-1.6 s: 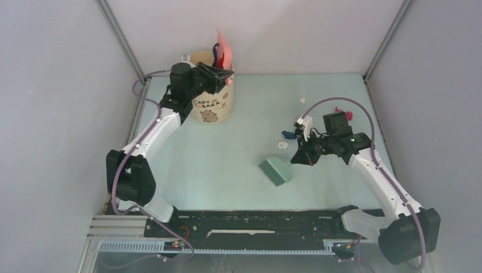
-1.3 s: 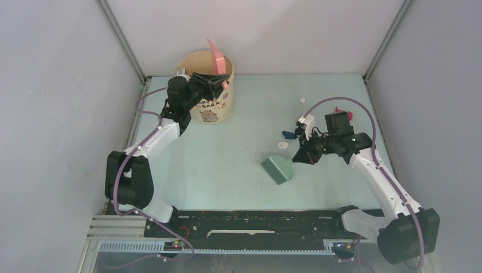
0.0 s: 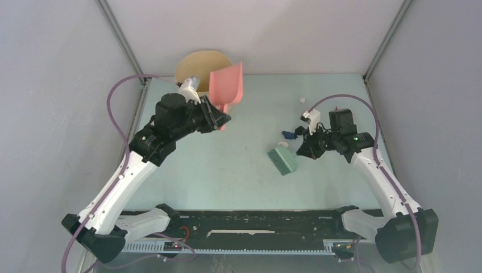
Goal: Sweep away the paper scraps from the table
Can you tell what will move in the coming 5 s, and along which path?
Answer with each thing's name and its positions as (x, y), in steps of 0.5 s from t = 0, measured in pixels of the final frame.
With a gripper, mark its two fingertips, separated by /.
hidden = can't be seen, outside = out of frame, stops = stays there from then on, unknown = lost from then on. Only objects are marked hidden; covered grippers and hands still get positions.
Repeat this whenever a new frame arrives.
pink dustpan: (227, 89) (239, 120) (252, 151) (259, 166) (261, 165) (262, 165) (259, 164) (257, 162) (256, 162) stops
green hand brush: (286, 158) (294, 144) (302, 129) (300, 126) (286, 136) (306, 102) hidden (288, 115) (286, 121) (293, 119) (297, 125)
black paper scrap: (301, 132) (301, 132) (301, 132) (293, 139) (270, 156) (262, 161) (261, 160) (258, 158) (257, 158) (256, 161) (256, 162)
white paper scrap: (283, 145) (283, 145) (283, 145) (278, 150) (265, 163) (260, 168) (258, 167) (255, 164) (254, 165) (254, 169) (255, 172)
small white paper scrap: (303, 100) hidden hidden hidden hidden (303, 100) (303, 100) (291, 115) (278, 132) stops
robot's left gripper: (227, 118)/(230, 118) (226, 170)/(230, 172) (235, 170)/(239, 172) (240, 175)/(243, 177) (242, 174)/(245, 176) (242, 174)/(245, 176) (240, 174)/(243, 176) (236, 171)/(239, 173) (234, 171)/(237, 173) (233, 173)/(237, 177) (236, 175)/(243, 181)
robot's right gripper: (299, 151)/(299, 151) (333, 125)/(333, 125) (321, 111)/(321, 111) (299, 125)/(299, 125) (284, 139)/(284, 139) (314, 93)/(314, 93) (315, 77)/(315, 77) (299, 100)/(299, 100) (286, 117)/(286, 117) (296, 110)/(296, 110) (306, 115)/(306, 115)

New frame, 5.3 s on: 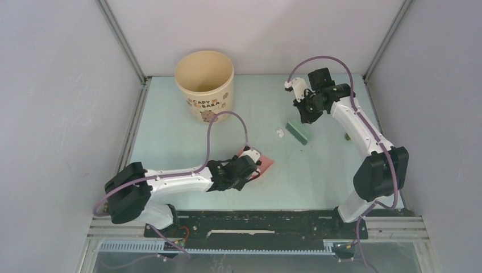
pink dustpan: (255, 164) (255, 162) (258, 160) (264, 161) (269, 157) (271, 150) (273, 136) (267, 108) (246, 77) (226, 65) (212, 62)
green hand brush: (300, 130) (298, 131) (296, 120) (289, 123) (284, 137) (298, 132) (309, 132) (302, 135) (300, 136) stops
black paper scrap: (257, 162) (256, 162) (257, 158) hidden hidden hidden (277, 138) (272, 111) (249, 80) (224, 67) (203, 68)
white paper scrap: (255, 173) (255, 170) (261, 167) (268, 166) (272, 164) (275, 158) (279, 143) (274, 117) (251, 86) (226, 73) (204, 75)
small white paper scrap: (279, 133) (279, 133) (279, 133) (279, 133) hidden (274, 143) (274, 131) (269, 104) (248, 73) (222, 62) (200, 64)
robot's left gripper: (234, 175)/(242, 180) (233, 179)/(238, 182) (243, 169)/(246, 171) (245, 177)/(248, 180) (250, 173)/(253, 176) (252, 168)/(255, 170) (254, 158)/(257, 161) (256, 131)/(260, 134) (232, 103)/(237, 104) (219, 88)/(224, 87) (211, 86)/(213, 83)
robot's right gripper: (304, 120)/(304, 120) (302, 121)/(302, 121) (299, 99)/(299, 99) (291, 111)/(291, 111) (283, 135)/(283, 135) (314, 111)/(314, 111) (320, 128)/(320, 128) (314, 129)/(314, 129) stops

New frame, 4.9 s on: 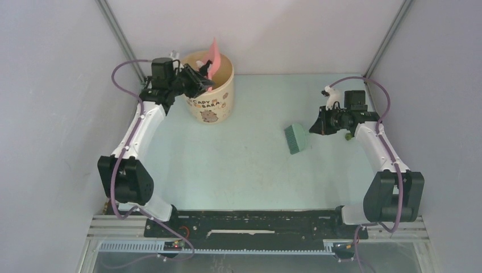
pink dustpan: (213, 63) (209, 57) (208, 56) (215, 64) (254, 130) (264, 177) (269, 180) (274, 182) (280, 184) (291, 180) (291, 179)
green hand brush: (299, 137) (299, 138) (299, 138) (303, 136) (350, 132) (373, 153) (345, 160) (349, 147) (349, 136) (315, 154) (329, 128)
green paper scrap: (349, 136) (349, 136) (349, 136) (349, 136) (349, 136) (349, 136) hidden hidden (346, 137) hidden (295, 180)
robot's left gripper: (212, 86)/(214, 84) (212, 81)/(213, 78) (212, 81)/(212, 78) (216, 88)/(217, 86) (240, 156)/(243, 157) (240, 187)/(243, 190) (243, 190)/(246, 193) (250, 189)/(252, 193) (254, 187)/(256, 191) (265, 184)/(267, 188) (264, 184)/(266, 187)
robot's right gripper: (312, 130)/(312, 130) (311, 131)/(311, 131) (311, 131)/(311, 131) (313, 130)/(313, 130) (359, 120)/(359, 120) (388, 152)/(388, 152) (333, 154)/(333, 154) (382, 101)/(382, 101) (349, 126)/(349, 126) (315, 144)/(315, 144) (336, 116)/(336, 116)

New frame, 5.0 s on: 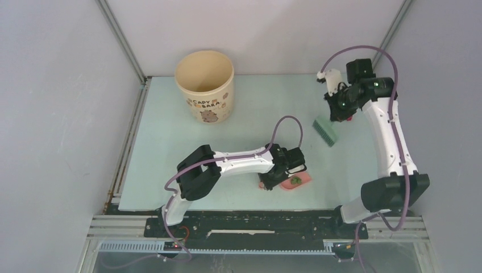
pink dustpan: (291, 179) (291, 175) (292, 171) (294, 168) (289, 178) (287, 176) (284, 170) (281, 163) (275, 147) (266, 127) (246, 82)
green hand brush: (328, 129) (348, 103) (352, 102) (341, 122) (317, 140) (321, 142) (313, 141) (305, 140) (302, 140) (296, 143) (292, 145)
magenta paper scrap: (344, 114) (344, 114) (341, 118) (333, 127) (306, 144) (292, 154) hidden hidden hidden hidden (244, 87)
green paper scrap: (295, 180) (293, 181) (292, 180) (294, 177) (291, 183) (288, 181) (284, 177) (281, 173) (276, 158) (268, 138) (251, 93)
robot's left gripper: (264, 184)/(266, 187) (260, 181)/(263, 187) (265, 182)/(267, 185) (267, 178)/(269, 181) (263, 185)/(265, 188) (260, 183)/(263, 186) (257, 184)/(259, 186) (255, 179)/(257, 182) (252, 172)/(254, 175) (241, 163)/(244, 166) (229, 109)/(233, 111)
robot's right gripper: (334, 118)/(334, 118) (357, 85)/(357, 85) (355, 94)/(355, 94) (341, 116)/(341, 116) (318, 133)/(318, 133) (325, 131)/(325, 131) (296, 136)/(296, 136) (306, 133)/(306, 133) (317, 130)/(317, 130) (306, 135)/(306, 135) (305, 136)/(305, 136)

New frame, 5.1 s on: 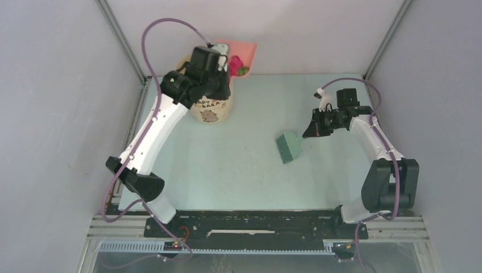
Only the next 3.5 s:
pink dustpan: (236, 60) (214, 59) (202, 57) (205, 53) (212, 56) (233, 126) (239, 154) (244, 158)
green hand brush: (291, 146) (293, 145) (294, 145) (294, 145) (295, 143) (304, 130) hidden (311, 148)
magenta paper scrap: (235, 65) (209, 64) (195, 71) hidden hidden (197, 91) stops
green paper scrap: (243, 71) (227, 61) hidden hidden hidden hidden hidden hidden
robot's left gripper: (225, 93)/(229, 93) (223, 90)/(225, 88) (213, 74)/(211, 71) (215, 73)/(213, 70) (217, 87)/(218, 85) (218, 158)/(221, 159) (222, 171)/(225, 173) (224, 172)/(232, 174)
robot's right gripper: (305, 136)/(305, 136) (308, 135)/(308, 135) (308, 135)/(308, 135) (308, 136)/(308, 136) (309, 134)/(309, 134) (314, 124)/(314, 124) (311, 141)/(311, 141) (295, 175)/(300, 160)

